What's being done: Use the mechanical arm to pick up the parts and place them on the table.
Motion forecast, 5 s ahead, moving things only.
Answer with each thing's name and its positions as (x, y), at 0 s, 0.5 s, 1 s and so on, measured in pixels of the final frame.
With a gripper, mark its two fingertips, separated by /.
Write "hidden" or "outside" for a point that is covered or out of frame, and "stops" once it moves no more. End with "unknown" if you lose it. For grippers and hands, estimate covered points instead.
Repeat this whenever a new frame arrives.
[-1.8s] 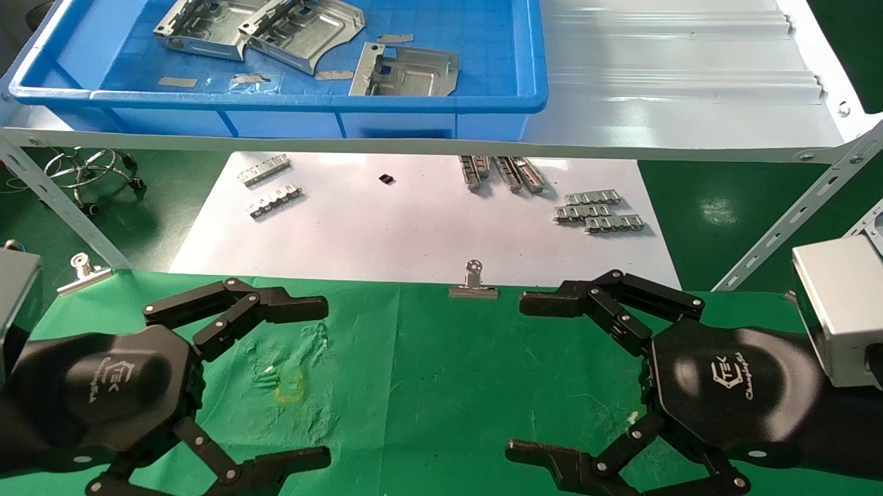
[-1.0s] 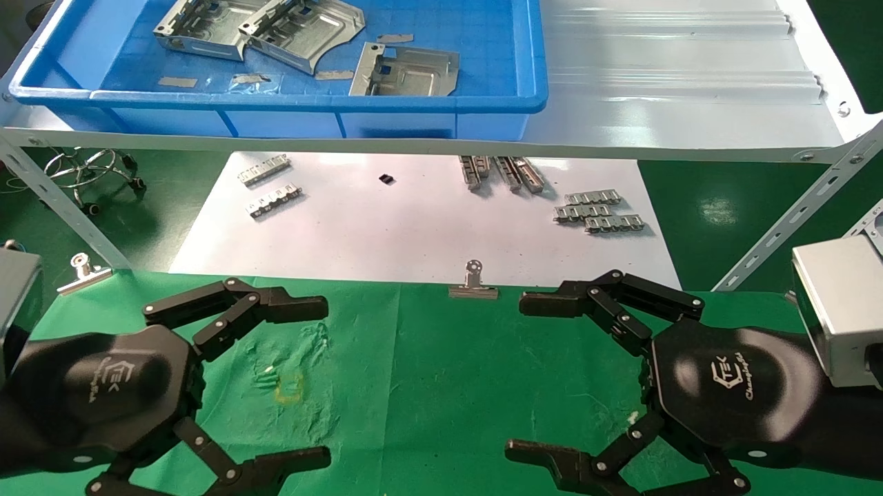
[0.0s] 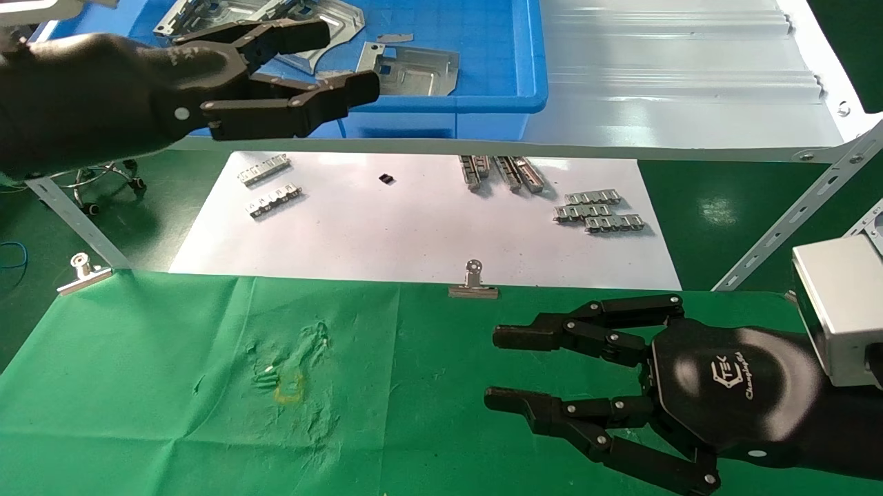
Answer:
silver metal bracket: (404, 74) (404, 74) (404, 74) (404, 74) (400, 72) (393, 65) (381, 35) (318, 39) (283, 101) (256, 176) (255, 245)
left gripper: (328, 33)/(378, 85) (339, 41)/(392, 81) (345, 52)/(398, 82) (347, 68)/(387, 89) (358, 70)/(377, 84) (359, 68)/(372, 81) (355, 31)/(364, 46) (316, 26)/(321, 40) (297, 72)/(301, 85) (285, 130)/(288, 142) (284, 199)/(285, 209)
right gripper: (493, 336)/(484, 397) (490, 350)/(486, 381) (488, 360)/(487, 371) stops

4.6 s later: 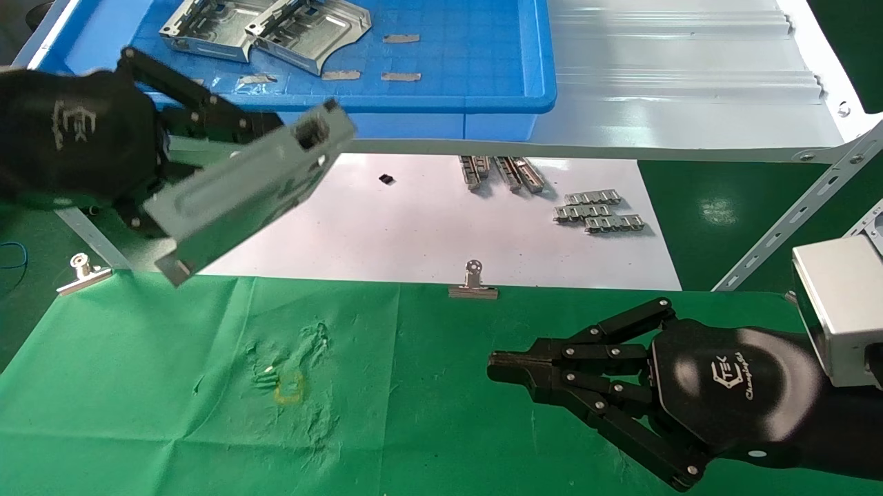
silver metal bracket: (251, 192) (257, 259) (262, 326) (268, 378) (275, 373) (281, 376) stops
left gripper: (283, 142)/(286, 153) (284, 213)/(285, 223) (285, 285)/(285, 294) (287, 340)/(286, 348) (295, 333)/(293, 342) (299, 332)/(298, 346) (300, 322)/(304, 358) (299, 304)/(314, 371) (300, 291)/(321, 375) (304, 282)/(327, 374) (308, 272)/(333, 373)
right gripper: (488, 360)/(487, 371) (488, 360)/(487, 371) (488, 360)/(487, 371) (488, 360)/(487, 371) (488, 360)/(487, 371) (488, 360)/(487, 371) (488, 360)/(487, 371) (488, 360)/(487, 371) (490, 354)/(487, 378) (493, 343)/(487, 390) (496, 333)/(487, 402)

